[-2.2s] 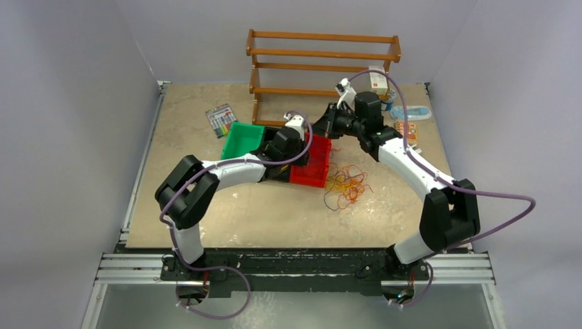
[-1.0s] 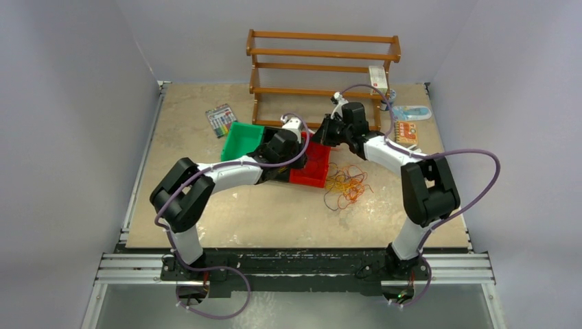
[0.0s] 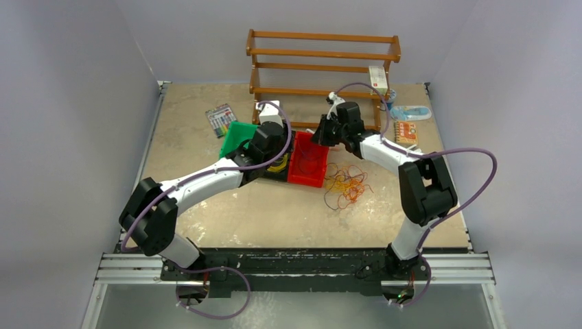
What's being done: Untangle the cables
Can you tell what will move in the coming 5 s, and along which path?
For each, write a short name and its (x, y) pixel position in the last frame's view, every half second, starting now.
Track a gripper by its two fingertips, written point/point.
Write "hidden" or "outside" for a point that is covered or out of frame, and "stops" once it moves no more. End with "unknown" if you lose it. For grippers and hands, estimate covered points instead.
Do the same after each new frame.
robot's left gripper: (282, 137)/(292, 137) (275, 138)/(286, 138) (274, 138)/(285, 137) (272, 138)/(284, 138) (271, 139)/(284, 139) (266, 140)/(279, 140) (266, 140)/(278, 139) (286, 141)/(297, 143) (318, 170)/(328, 176) (327, 182)/(334, 187) (333, 177)/(339, 180)
robot's right gripper: (311, 140)/(311, 140) (299, 145)/(299, 145) (305, 152)/(306, 152) (302, 139)/(310, 137) (303, 139)/(310, 137) (308, 142)/(317, 141) (310, 131)/(319, 130) (326, 129)/(336, 129) (350, 142)/(358, 145) (347, 139)/(354, 141) (345, 141)/(351, 142)

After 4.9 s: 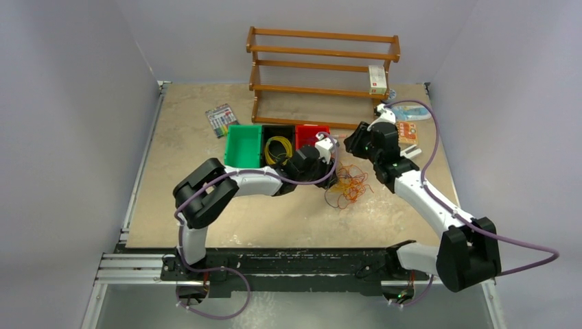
thin dark purple cable: (342, 186) (342, 186) (338, 185) (340, 174) (339, 165) (338, 164) (329, 156) (321, 148) (321, 148) (317, 142) (309, 126)
robot's left gripper: (332, 177)/(338, 181) (335, 179)/(337, 180) (332, 178)/(332, 179) (329, 157)/(330, 158) (322, 143)/(323, 143) (315, 140)/(316, 140) (294, 119)/(295, 119) (283, 110)/(284, 111) (287, 110)/(289, 110) (289, 111)/(290, 111) (285, 88)/(286, 88)
robot's right gripper: (345, 140)/(352, 142) (344, 141)/(350, 143) (345, 136)/(352, 138) (343, 137)/(355, 138) (339, 139)/(353, 139) (331, 146)/(344, 148) (332, 151)/(345, 154) (334, 152)/(347, 155) (329, 141)/(342, 136) (319, 145)/(331, 139) (326, 142)/(334, 141)

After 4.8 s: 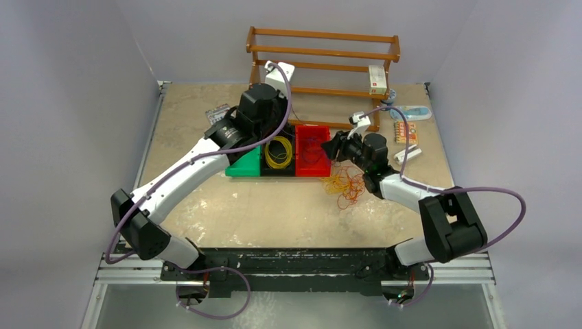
thin dark purple cable: (313, 134) (303, 114) (283, 111) (272, 103) (255, 98) (252, 97) (248, 97) (228, 99) (201, 111) (217, 122) (224, 116)
thin yellow cable: (337, 182) (336, 178) (330, 162) (328, 158) (327, 153) (326, 153) (332, 150) (337, 155) (349, 166) stops
robot's left gripper: (289, 104)/(290, 105) (277, 71)/(279, 72) (244, 58)/(246, 58) (220, 52)/(222, 52) (195, 56)/(197, 56) (193, 58)/(194, 58) (189, 61)/(190, 61) (168, 68)/(169, 68) (149, 69)/(151, 68) (180, 63)/(182, 62) (199, 62)/(201, 62)
robot's right gripper: (321, 143)/(330, 140) (328, 148)/(336, 149) (333, 154)/(341, 155) (336, 154)/(343, 156) (337, 153)/(342, 155) (336, 154)/(336, 154) (343, 148)/(343, 148) (353, 160)/(353, 160) (359, 165)/(359, 165) (371, 165)/(371, 165) (372, 149)/(382, 156)

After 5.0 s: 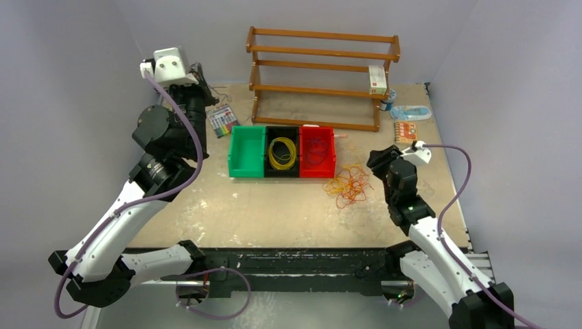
thin dark purple cable: (224, 114) (235, 150) (239, 114) (245, 124) (248, 126) (250, 120) (252, 118) (261, 106) (281, 96) (296, 103) (307, 114)
robot's left gripper: (197, 62)/(199, 62) (207, 61)/(209, 61) (220, 61)/(221, 61) (230, 64)/(232, 64) (232, 64)/(233, 64) (233, 64)/(235, 64) (232, 64)/(234, 64) (224, 67)/(225, 67) (258, 94)/(259, 94) (281, 117)/(282, 117) (290, 123)/(291, 123)
robot's right gripper: (373, 152)/(382, 158) (336, 133)/(351, 130) (292, 133)/(304, 116) (272, 136)/(280, 114) (253, 130)/(259, 109) (246, 125)/(250, 112) (248, 120)/(249, 116) (261, 96)/(261, 96) (290, 80)/(290, 80) (307, 85)/(307, 85) (316, 100)/(316, 100)

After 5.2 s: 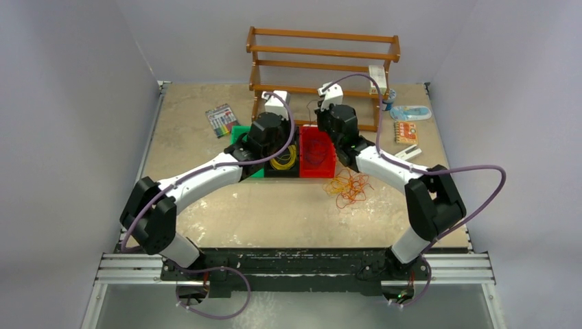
thin dark purple cable: (310, 121) (317, 135) (316, 144) (316, 147) (316, 149) stops
robot's left gripper: (294, 126)/(295, 126) (302, 129)/(303, 129) (312, 128)/(313, 128) (312, 132)/(315, 133) (296, 118)/(302, 118) (266, 112)/(274, 111) (262, 115)/(270, 115) (262, 116)/(270, 115) (261, 117)/(269, 117) (264, 119)/(272, 119) (268, 121)/(276, 121)
robot's right gripper: (320, 109)/(320, 109) (332, 124)/(332, 124) (334, 128)/(334, 128) (334, 128)/(334, 128) (330, 128)/(330, 128) (316, 133)/(316, 133) (314, 145)/(314, 145) (310, 149)/(313, 147) (308, 139)/(318, 134) (332, 132)/(344, 130) (344, 144)/(355, 144)

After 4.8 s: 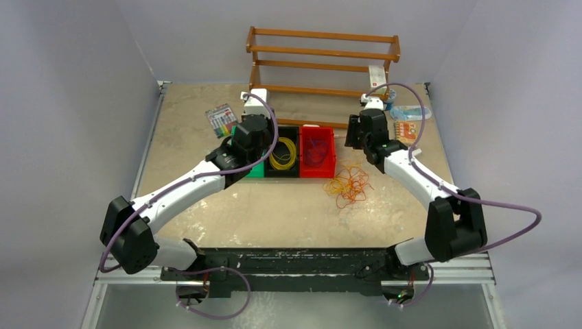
thin yellow cable: (352, 168) (352, 168) (352, 168) (354, 166) (359, 159) (367, 136) (370, 125) (371, 122) (371, 119) (372, 112) (378, 94)
robot's left gripper: (267, 121)/(275, 121) (268, 121)/(276, 122) (268, 121)/(276, 122) (268, 121)/(276, 122) (286, 120)/(294, 121) (326, 121)/(333, 124) (343, 122)/(348, 126) (346, 125)/(352, 131) (360, 146)/(366, 152) (362, 158)/(366, 161) (366, 167)/(368, 168)
robot's right gripper: (347, 137)/(358, 137) (343, 145)/(353, 146) (347, 144)/(351, 144) (354, 142)/(354, 142) (368, 116)/(368, 116) (376, 106)/(376, 106) (376, 100)/(376, 100) (381, 88)/(381, 88) (384, 83)/(384, 83) (386, 75)/(386, 75) (403, 55)/(403, 55)

